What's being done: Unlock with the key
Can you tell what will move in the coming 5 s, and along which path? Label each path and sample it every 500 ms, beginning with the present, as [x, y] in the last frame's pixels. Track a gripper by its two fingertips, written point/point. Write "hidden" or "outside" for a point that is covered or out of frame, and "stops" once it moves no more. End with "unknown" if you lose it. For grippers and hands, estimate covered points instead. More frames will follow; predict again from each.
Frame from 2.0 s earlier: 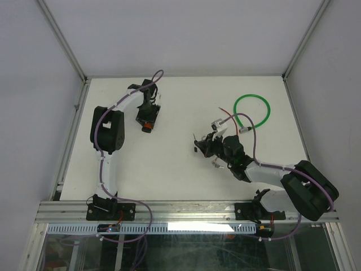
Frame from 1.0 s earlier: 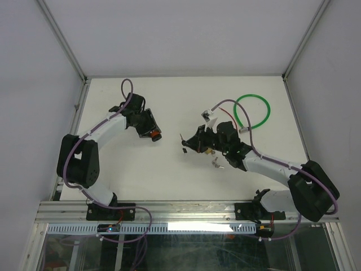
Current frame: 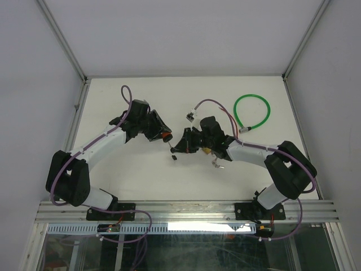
orange padlock: [165, 135] [165, 135] [167, 135] [167, 136] [169, 136] [171, 135] [172, 136] [172, 132] [172, 133] [172, 139] [172, 140]
black-headed keys: [173, 152] [173, 150] [175, 151] [175, 150] [176, 149] [176, 148] [177, 147] [176, 145] [175, 147] [175, 154] [176, 154]
robot's left gripper: [164, 136]/[170, 131] [165, 136]/[171, 131] [165, 136]/[172, 132] [166, 136]/[173, 132] [168, 137]/[174, 132] [169, 137]/[176, 132] [172, 138]/[178, 134] [170, 135]/[175, 131] [170, 131]/[174, 129] [171, 141]/[175, 138] [171, 142]/[175, 138]
robot's right gripper: [173, 150]/[173, 150] [174, 148]/[174, 148] [175, 148]/[175, 148] [176, 147]/[176, 147] [177, 146]/[177, 146] [178, 144]/[178, 144] [178, 143]/[178, 143] [177, 140]/[177, 140] [176, 139]/[177, 140] [175, 142]/[180, 139] [170, 146]/[176, 140]

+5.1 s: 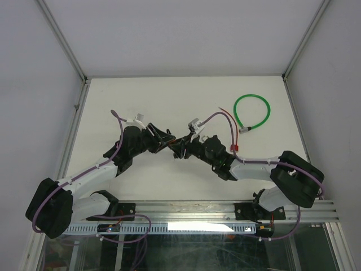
orange padlock: [171, 140] [172, 142] [172, 146] [174, 151] [176, 158] [175, 160] [170, 164] [169, 169] stops
black-headed keys: [176, 154] [178, 155] [179, 159] [180, 163] [182, 172] [182, 173] [179, 176] stops
robot's left gripper: [171, 141]/[174, 137] [167, 139]/[173, 132] [170, 138]/[176, 133] [174, 137]/[178, 136] [174, 149]/[177, 147] [164, 150]/[171, 147] [157, 149]/[166, 145] [142, 135]/[156, 129] [122, 122]/[142, 117] [114, 127]/[135, 123] [111, 128]/[133, 123]
robot's right gripper: [169, 144]/[174, 141] [172, 146]/[175, 144] [171, 152]/[173, 149] [174, 156]/[175, 153] [177, 164]/[180, 163] [178, 162]/[180, 161] [170, 169]/[172, 168] [170, 171]/[176, 168] [182, 155]/[191, 151] [233, 123]/[246, 127] [247, 122]/[257, 127]

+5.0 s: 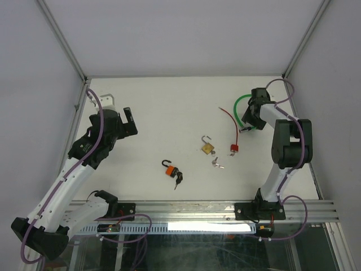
green cable lock: [252, 113] [249, 113] [241, 111] [228, 109] [193, 113] [173, 126] stops
small silver keys: [217, 164] [217, 164] [217, 164] [217, 164] [217, 164] [217, 164] [217, 164] [217, 164] [217, 164] [209, 166] [187, 167]
robot's left gripper: [111, 128]/[133, 123] [111, 128]/[133, 123] [112, 128]/[134, 124] [112, 128]/[133, 123] [112, 128]/[133, 123] [112, 128]/[133, 123] [115, 129]/[136, 125] [118, 130]/[138, 126] [118, 130]/[139, 127] [124, 131]/[144, 128] [135, 136]/[153, 133]
robot's right gripper: [247, 123]/[257, 127] [249, 125]/[255, 129] [252, 124]/[253, 125] [249, 112]/[250, 113] [205, 117]/[207, 117] [189, 133]/[194, 134] [203, 143]/[211, 143] [212, 158]/[220, 158] [210, 161]/[217, 161] [207, 165]/[208, 165] [200, 165]/[202, 164]

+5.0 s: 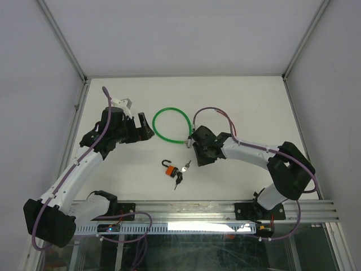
small silver keys: [186, 167] [186, 167] [186, 167] hidden [185, 165] [188, 165] [181, 156] [178, 149] [169, 143] [166, 144] [166, 144]
robot's left gripper: [135, 136]/[153, 133] [135, 138]/[153, 134] [121, 138]/[141, 133] [119, 138]/[139, 133] [120, 138]/[140, 133] [125, 139]/[144, 134] [142, 143]/[157, 138] [153, 141]/[163, 136] [161, 136]/[165, 135] [167, 136]/[168, 136] [168, 135]/[168, 135]
robot's right gripper: [199, 165]/[202, 164] [187, 167]/[192, 162] [186, 169]/[187, 159] [187, 171]/[185, 163] [188, 163]/[188, 162] [190, 165]/[190, 165] [183, 155]/[183, 155] [179, 149]/[179, 149] [170, 146]/[170, 146] stops

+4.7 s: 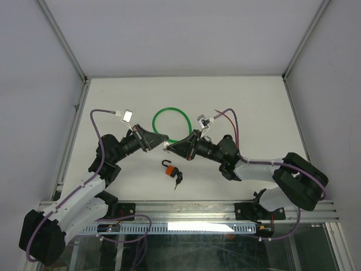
small silver keys: [166, 146] [165, 142] [169, 147] [168, 146] [168, 145] [170, 145] [176, 143] [187, 141] [199, 142] [206, 143] [207, 144]
robot's left gripper: [168, 136]/[168, 136] [168, 132]/[168, 132] [170, 135]/[171, 135] [170, 133]/[171, 133] [171, 134]/[171, 134] [171, 134]/[172, 135] [163, 129]/[172, 137] [157, 119]/[172, 124] [166, 129]/[183, 129] [180, 134]/[197, 137] [186, 141]/[195, 144]
robot's right gripper: [167, 147]/[167, 147] [171, 146]/[172, 141] [167, 145]/[168, 140] [167, 144]/[167, 142] [167, 144]/[167, 141] [167, 142]/[167, 142] [174, 138]/[174, 138] [185, 137]/[185, 137] [198, 141]/[198, 141] [206, 142]/[206, 142] [209, 144]/[209, 144]

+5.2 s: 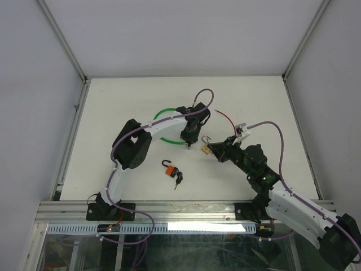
green cable lock: [173, 126] [164, 127] [165, 123] [166, 125] [166, 126] stops
small silver keys: [208, 145] [205, 145] [196, 145] [190, 145] [188, 144] [189, 145] [189, 145] [189, 145] [189, 145] [190, 144] [191, 141]
robot's left gripper: [188, 142]/[192, 143] [181, 138]/[185, 138] [183, 129]/[187, 127] [184, 130]/[187, 129] [184, 131]/[187, 130] [184, 131]/[187, 129] [184, 131]/[188, 130] [184, 131]/[188, 130] [185, 131]/[188, 130] [186, 134]/[189, 133] [186, 130]/[189, 128]
robot's right gripper: [209, 144]/[209, 144] [204, 144]/[204, 144] [194, 143]/[194, 143] [189, 145]/[189, 145] [187, 142]/[187, 142] [188, 143]/[188, 143] [189, 144]/[189, 144] [188, 143]/[188, 143] [189, 143]/[189, 143] [189, 143]/[189, 143] [190, 137]/[190, 137]

